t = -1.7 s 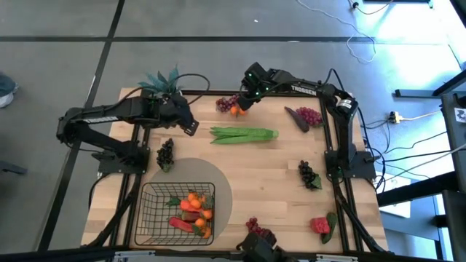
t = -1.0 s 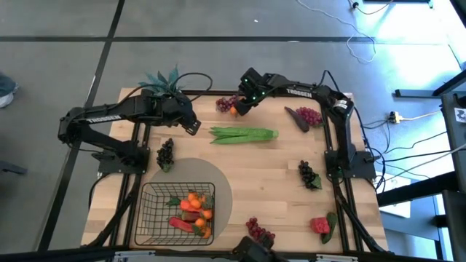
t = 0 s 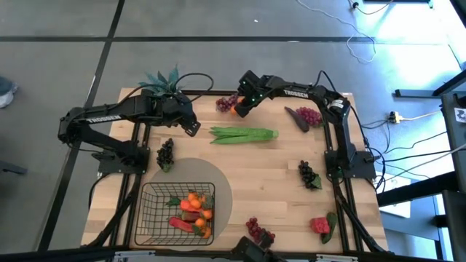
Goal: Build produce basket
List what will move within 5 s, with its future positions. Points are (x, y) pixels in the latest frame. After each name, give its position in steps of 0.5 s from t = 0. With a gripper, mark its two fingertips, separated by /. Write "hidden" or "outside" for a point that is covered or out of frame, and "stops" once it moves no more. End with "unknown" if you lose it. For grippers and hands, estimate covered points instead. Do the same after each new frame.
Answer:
cluster of small oranges: (238, 107) (229, 123) (220, 138) (209, 160) (201, 187) (199, 201) stops
robot's left gripper: (186, 112)/(193, 118) (186, 114)/(193, 119) (187, 118)/(192, 126) (182, 133)/(183, 142) (178, 151)/(177, 160) (178, 157)/(176, 167) (177, 157)/(176, 167) (175, 156)/(174, 166) (174, 156)/(173, 166) (174, 150)/(173, 160) (176, 139)/(177, 148)
robot's right gripper: (243, 106)/(243, 106) (247, 109)/(247, 109) (231, 127)/(231, 127) (216, 156)/(216, 156) (209, 188)/(209, 188) (208, 199)/(208, 199) (209, 201)/(208, 199) (209, 199)/(208, 196) (221, 187)/(220, 183) (246, 160)/(246, 156) (250, 126)/(251, 122)

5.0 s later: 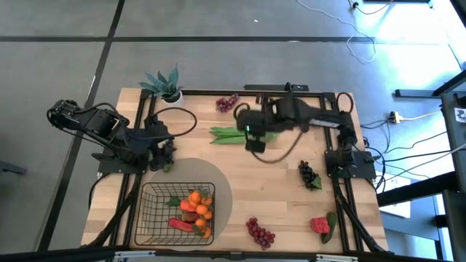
purple eggplant: (298, 120) (298, 120) (298, 120) (298, 120) (298, 120) (298, 120) (298, 120) (298, 120) (298, 120) (294, 117) (279, 129)
robot's left gripper: (176, 139)/(177, 148) (178, 129)/(181, 138) (178, 118)/(183, 125) (179, 119)/(184, 127) (179, 119)/(184, 127) (180, 123)/(184, 131) (180, 123)/(185, 131) (180, 123)/(185, 131) (180, 123)/(185, 131) (180, 123)/(185, 131) (179, 126)/(183, 135)
robot's right gripper: (250, 126)/(251, 122) (269, 92)/(271, 90) (284, 98)/(287, 96) (280, 103)/(282, 101) (282, 100)/(283, 99) (284, 103)/(287, 100) (286, 109)/(292, 104) (287, 114)/(293, 110) (291, 114)/(293, 113) (286, 112)/(286, 111) (266, 117)/(267, 117)

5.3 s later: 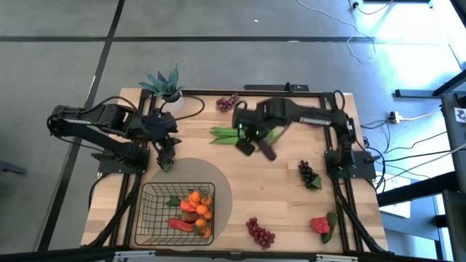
purple eggplant: (264, 146) (225, 175) (213, 183) (200, 191) (188, 199) stops
robot's left gripper: (179, 132)/(182, 141) (178, 148)/(179, 157) (169, 176)/(168, 185) (158, 189)/(156, 199) stops
robot's right gripper: (250, 137)/(250, 136) (215, 166)/(215, 166) (193, 178)/(193, 177) (168, 185)/(168, 185) (167, 188)/(166, 188) (171, 192)/(171, 189) (168, 192)/(168, 188) (169, 194)/(169, 191) (181, 195)/(181, 195) (185, 200)/(186, 195) (192, 191)/(193, 185)

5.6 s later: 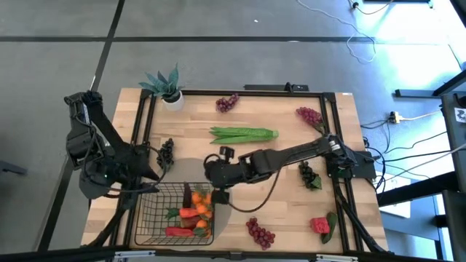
robot's left gripper: (161, 181)/(160, 191) (165, 169)/(165, 180) (171, 157)/(173, 166) (175, 152)/(179, 160) (178, 141)/(183, 148) (179, 132)/(184, 139) (178, 124)/(185, 130) stops
robot's right gripper: (208, 179)/(209, 172) (247, 171)/(250, 165) (264, 166)/(266, 160) (273, 152)/(276, 146) (250, 132)/(251, 126) (237, 122)/(238, 117) (237, 126)/(237, 121) (239, 123)/(239, 118) (239, 128)/(239, 124) (240, 132)/(240, 128) (240, 131)/(240, 130)

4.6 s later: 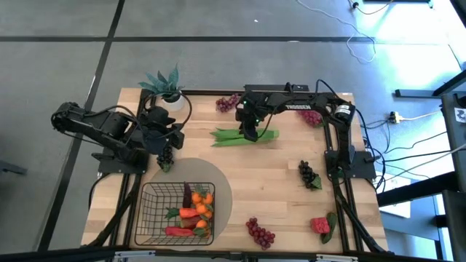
long green leafy vegetable: (244, 137) (241, 133) (237, 129) (220, 117) (216, 114) stops
robot's left gripper: (178, 120)/(185, 125) (178, 121)/(185, 126) (179, 124)/(185, 130) (179, 127)/(185, 134) (178, 133)/(181, 143) (178, 135)/(181, 145) (182, 131)/(185, 141) (190, 123)/(191, 132) (190, 119)/(191, 128) (190, 120)/(191, 128) (190, 127)/(190, 127)
robot's right gripper: (240, 133)/(240, 129) (240, 131)/(240, 131) (233, 123)/(233, 123) (218, 111)/(218, 111) (214, 108)/(214, 108) (212, 108)/(212, 108) (212, 108)/(212, 108) (211, 110)/(211, 110) (211, 113)/(211, 113) stops

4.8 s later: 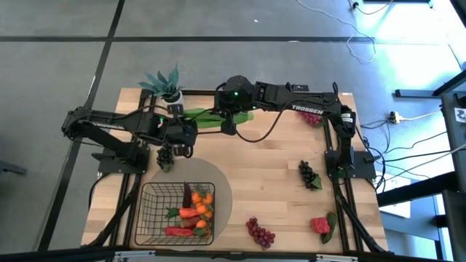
purple eggplant: (187, 197) (187, 197) (187, 197) (187, 197) (188, 200) (189, 204) (191, 207) stops
long green leafy vegetable: (213, 118) (214, 115) (182, 141) (182, 141) (186, 143) (187, 149) (189, 154) (182, 175) (185, 189) (185, 195) (183, 195)
robot's left gripper: (190, 124)/(191, 128) (190, 127)/(190, 127) (189, 127)/(189, 127) (180, 119)/(180, 119) (175, 125)/(175, 125) (169, 147)/(169, 147) (171, 146)/(171, 146) (167, 153)/(167, 153) (166, 174)/(166, 174) (163, 196)/(163, 196) (165, 198)/(165, 198)
robot's right gripper: (211, 113)/(211, 113) (208, 113)/(208, 112) (208, 114)/(209, 108) (213, 117)/(213, 111) (217, 112)/(217, 106) (222, 109)/(222, 103) (222, 109)/(223, 103) (222, 109)/(222, 103) (222, 110)/(222, 104) (223, 110)/(223, 104) (224, 116)/(224, 110)

